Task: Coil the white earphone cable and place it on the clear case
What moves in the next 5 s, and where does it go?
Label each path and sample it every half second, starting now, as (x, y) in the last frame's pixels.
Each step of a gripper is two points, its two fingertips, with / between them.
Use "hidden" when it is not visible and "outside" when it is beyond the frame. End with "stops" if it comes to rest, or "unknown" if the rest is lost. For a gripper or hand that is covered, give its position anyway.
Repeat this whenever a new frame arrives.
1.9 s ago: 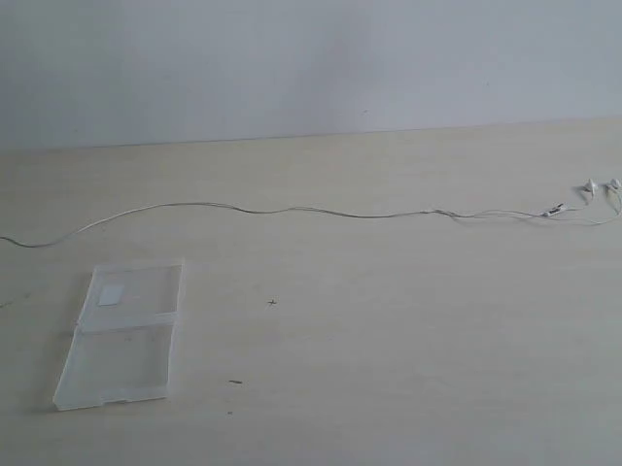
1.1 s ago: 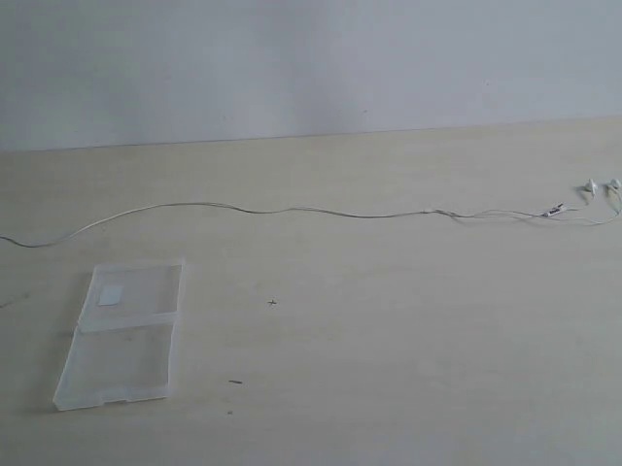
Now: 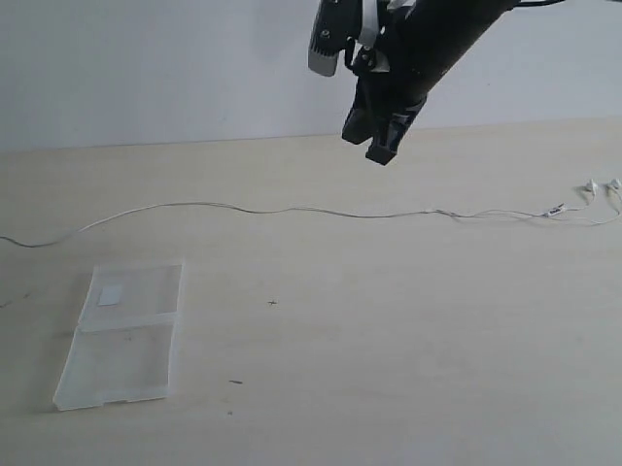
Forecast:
right gripper: (377, 161)/(351, 141) (334, 166)/(318, 146) (326, 198)/(312, 180) (317, 217)/(304, 202) (311, 224)/(300, 209) (308, 229)/(300, 213) (313, 231)/(307, 215) (307, 178)/(303, 164) (308, 195)/(305, 181) (308, 208)/(305, 194) (303, 205)/(301, 191)

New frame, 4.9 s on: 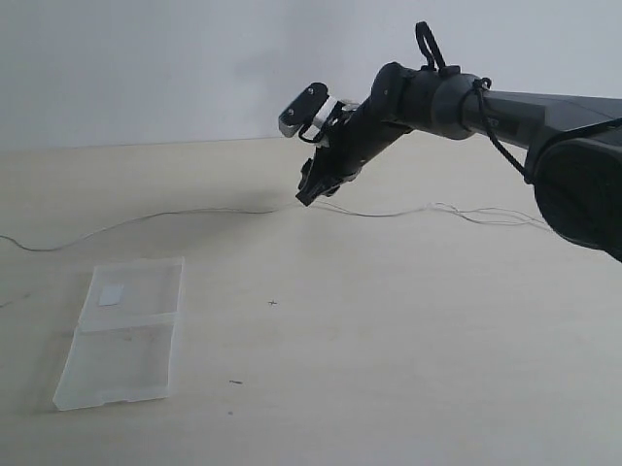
white earphone cable: (338, 212) (338, 212) (338, 208) (338, 190) (325, 177) (292, 173) (272, 159) (305, 153) (351, 160) (349, 157) (347, 155)
right gripper: (303, 204)/(301, 189) (302, 212)/(300, 200) (300, 209)/(298, 198) (300, 161)/(292, 147) (300, 132)/(289, 116) outside outside outside outside outside outside

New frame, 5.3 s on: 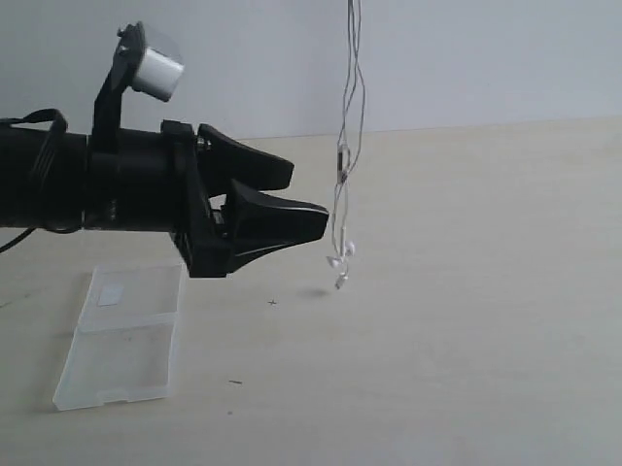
white earphone cable: (346, 153) (336, 189) (334, 189) (333, 176) (320, 197) (305, 167) (271, 141) (253, 157) (237, 149) (234, 141) (223, 137)
left gripper: (326, 221)/(291, 174) (331, 198)/(299, 159) (342, 188)/(308, 149) (355, 188)/(322, 152) (356, 188)/(346, 180) (332, 165)/(325, 159) (275, 83)/(269, 79) (257, 22)/(251, 17) outside (233, 8)/(227, 3) outside
right gripper: outside outside outside outside outside outside outside (395, 156)/(415, 132) (356, 197)/(401, 151) (279, 162)/(317, 115) (258, 162)/(307, 118)

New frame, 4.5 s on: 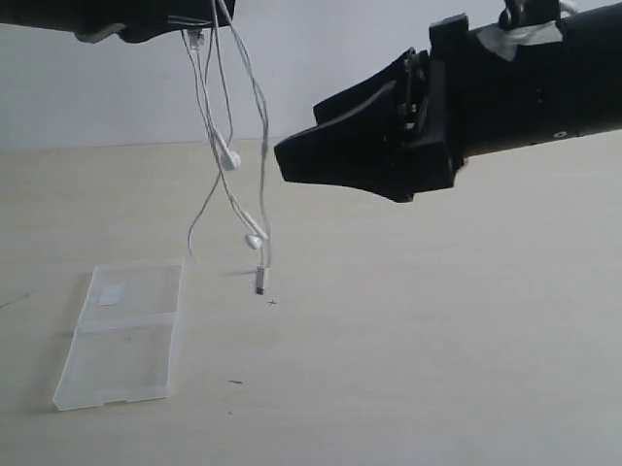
white earphone cable: (234, 141) (223, 137) (215, 132) (214, 126) (213, 121) (214, 119) (215, 121) (219, 119) (222, 117) (226, 102) (227, 90)
left gripper: (233, 8)/(227, 3) outside outside outside outside outside outside outside outside outside (191, 120)/(181, 89)
right gripper: (279, 162)/(317, 115) (258, 162)/(307, 118) (239, 157)/(290, 116) (222, 145)/(262, 109) (205, 132)/(235, 102) (185, 124)/(209, 95) (162, 118)/(185, 89) (161, 119)/(187, 90) (168, 114)/(205, 85) (184, 109)/(218, 74) (200, 110)/(215, 64)

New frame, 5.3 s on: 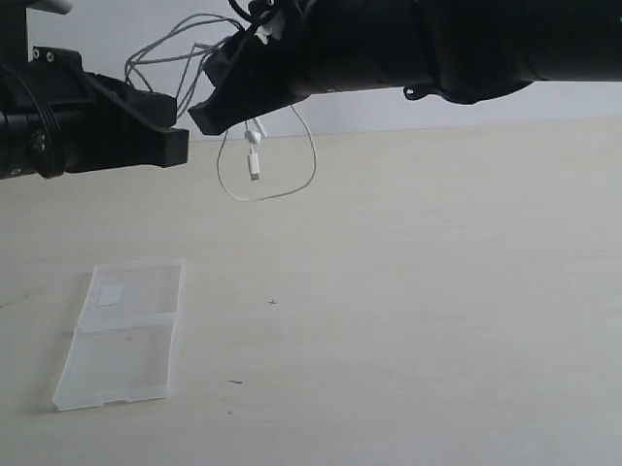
white earphone cable: (224, 102) (236, 71) (238, 83) (211, 151) (146, 207) (98, 220) (51, 233) (86, 285) (114, 325) (119, 336) (131, 353)
left gripper: (187, 147)/(175, 111) (202, 212)/(231, 186) (158, 287)/(161, 249) (69, 282)/(62, 276) outside outside outside outside outside outside outside
right gripper: (196, 122)/(207, 70) (212, 79)/(230, 31) (225, 114)/(229, 48) (182, 142)/(193, 111) (108, 166)/(149, 183) (74, 189)/(104, 194) (41, 212)/(58, 206) (72, 265)/(91, 257) (95, 308)/(114, 299) (100, 328)/(118, 318) (126, 354)/(144, 342)

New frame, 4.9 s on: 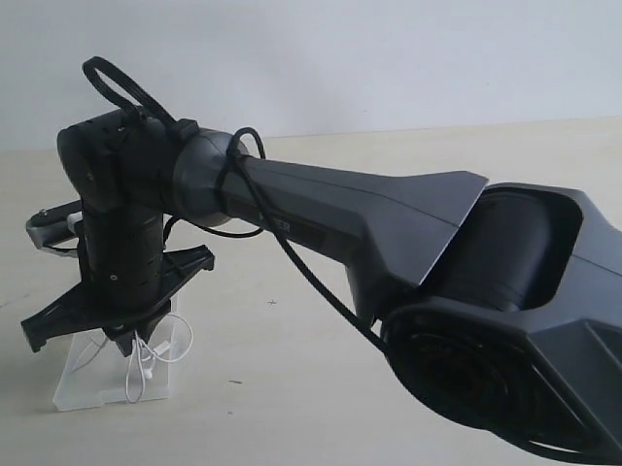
right gripper: (126, 354)/(144, 343) (123, 354)/(143, 341) (107, 351)/(124, 344) (82, 360)/(123, 347) (56, 368)/(121, 350) (75, 349)/(137, 329) (78, 335)/(137, 315) (159, 302)/(205, 280) (311, 247)/(335, 223) (463, 193)/(466, 165) (554, 160)/(544, 131)

